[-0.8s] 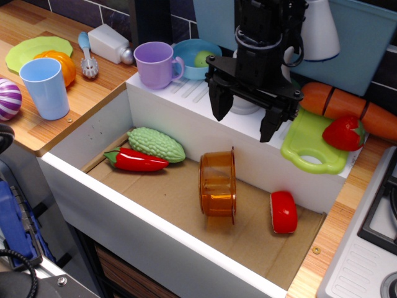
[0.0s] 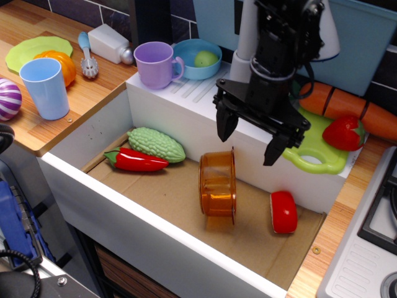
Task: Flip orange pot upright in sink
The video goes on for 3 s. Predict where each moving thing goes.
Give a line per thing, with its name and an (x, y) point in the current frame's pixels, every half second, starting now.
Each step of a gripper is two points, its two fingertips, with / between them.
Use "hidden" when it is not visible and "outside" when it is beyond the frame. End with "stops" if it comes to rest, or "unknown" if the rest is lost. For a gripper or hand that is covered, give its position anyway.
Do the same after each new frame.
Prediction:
transparent orange pot: (218, 185) (218, 185) (218, 185) (219, 186) (224, 190) (229, 194) (234, 197)
black robot gripper: (223, 140)/(267, 165) (223, 147)/(263, 174) (222, 154)/(258, 184) (219, 162)/(250, 191) (206, 174)/(223, 191) (194, 186)/(196, 191) (181, 199)/(169, 191)

